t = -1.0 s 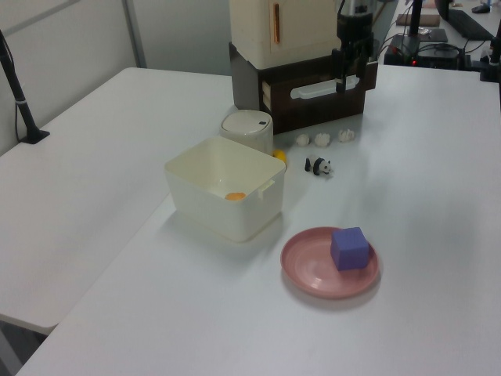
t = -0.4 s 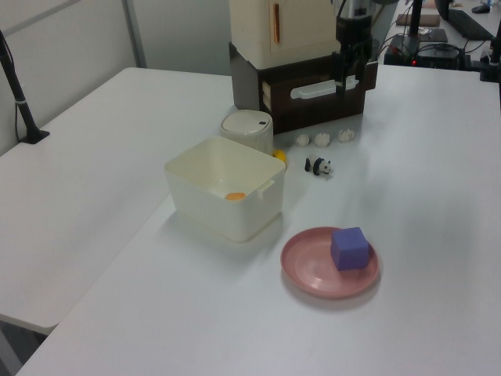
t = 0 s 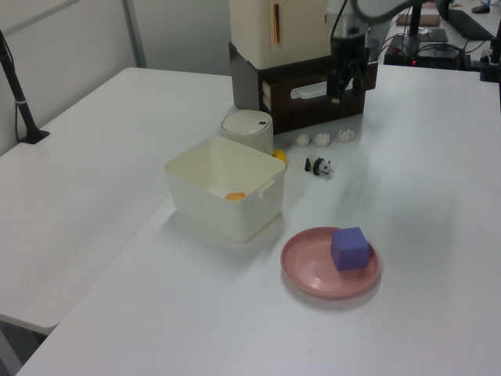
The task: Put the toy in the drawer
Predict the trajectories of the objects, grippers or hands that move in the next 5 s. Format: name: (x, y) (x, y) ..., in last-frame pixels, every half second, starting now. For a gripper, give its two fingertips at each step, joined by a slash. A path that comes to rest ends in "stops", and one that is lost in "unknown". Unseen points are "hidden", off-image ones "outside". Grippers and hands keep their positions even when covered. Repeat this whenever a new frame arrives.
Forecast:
black and white panda toy: (319, 166) (319, 166) (319, 166) (315, 157) (321, 93) (320, 58) (318, 67) hidden hidden hidden hidden
gripper: (355, 97)/(338, 112) (339, 134)/(322, 150) (329, 159)/(312, 174) (322, 160)/(315, 167) (329, 91)/(322, 94) (328, 55)/(320, 57) (331, 62)/(313, 68) (338, 69)/(318, 78) (358, 69)/(344, 82) (362, 69)/(350, 81) (359, 66)/(349, 82)

